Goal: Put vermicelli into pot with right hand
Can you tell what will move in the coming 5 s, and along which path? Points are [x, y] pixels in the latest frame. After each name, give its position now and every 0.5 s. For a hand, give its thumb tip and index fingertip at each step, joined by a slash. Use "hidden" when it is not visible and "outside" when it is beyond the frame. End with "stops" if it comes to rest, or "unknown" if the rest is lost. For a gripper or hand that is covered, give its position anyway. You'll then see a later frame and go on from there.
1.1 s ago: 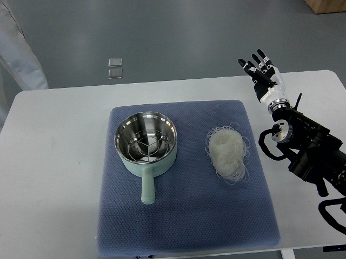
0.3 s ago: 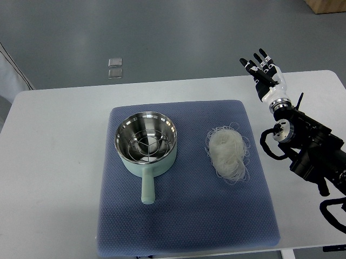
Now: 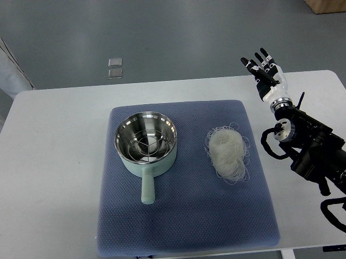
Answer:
white vermicelli bundle: [228, 153] [228, 153] [228, 153] [228, 153] [228, 153] [228, 153] [228, 153] [228, 154] [228, 156] [221, 144] [213, 121]
right robot hand: [242, 59]/[262, 49] [241, 56]/[261, 45] [224, 49]/[241, 18] [242, 99]/[223, 72] [251, 135]/[211, 113] [246, 154]/[207, 134] [243, 161]/[205, 140] [237, 167]/[202, 148] [229, 158]/[213, 152] [220, 138]/[207, 130] [212, 112]/[199, 104]

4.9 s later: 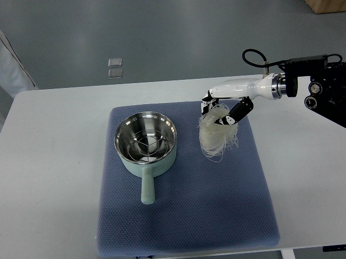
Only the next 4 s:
white vermicelli bundle: [217, 131] [191, 98] [147, 113] [145, 128] [149, 140] stops
right robot hand: [216, 122]/[203, 114] [189, 88]/[175, 79] [144, 101]/[129, 93] [143, 115]/[125, 107] [146, 108]/[116, 81] [153, 75]/[134, 31] [178, 49]/[183, 8] [206, 52]/[220, 27] [229, 55]/[250, 42]

